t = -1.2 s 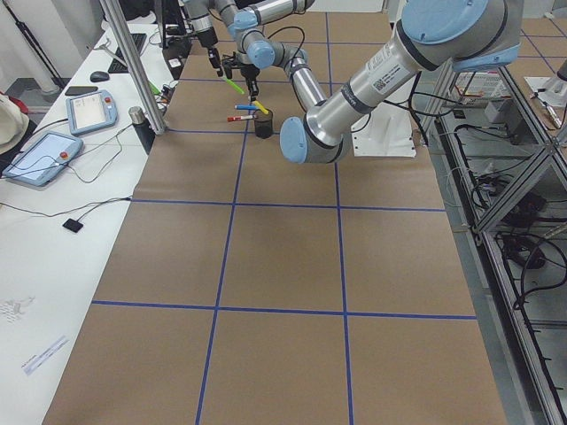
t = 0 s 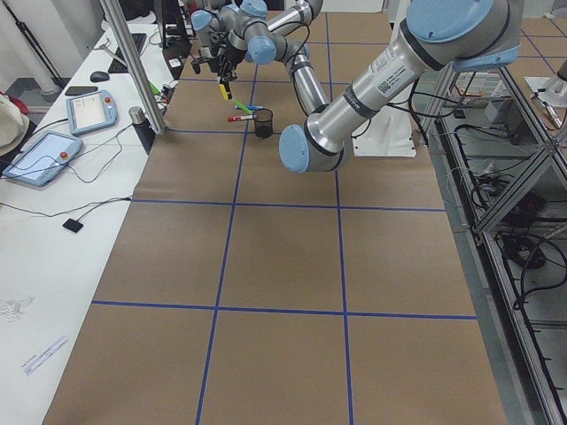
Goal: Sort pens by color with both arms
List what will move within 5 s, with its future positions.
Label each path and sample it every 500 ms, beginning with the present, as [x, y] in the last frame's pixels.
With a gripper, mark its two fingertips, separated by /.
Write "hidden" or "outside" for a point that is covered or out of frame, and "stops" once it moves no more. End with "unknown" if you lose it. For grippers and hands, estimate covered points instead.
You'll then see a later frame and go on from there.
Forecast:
green pen: [240, 105] [242, 110] [240, 119] [237, 128] stops
yellow pen: [222, 90] [217, 98] [211, 103] [206, 107] [209, 114] [217, 122] [225, 134] [229, 142] stops
robot's left gripper: [220, 84]/[220, 81] [216, 92]/[215, 89] [211, 100]/[210, 97] [206, 105]/[205, 101] [217, 115]/[215, 112] [221, 121]/[220, 118] [225, 118]/[219, 99] [215, 102]/[211, 81] [204, 118]/[203, 100] [185, 135]/[189, 115] [166, 169]/[176, 148]
robot's right gripper: [231, 101]/[230, 100] [234, 105]/[233, 104] [234, 106]/[232, 101] [225, 90]/[225, 85] [220, 76]/[222, 68] [224, 66]/[226, 58] [227, 58]/[230, 49] [228, 58]/[231, 49] [231, 35]/[236, 26] [258, 12]/[261, 5] [273, 9]/[276, 2]

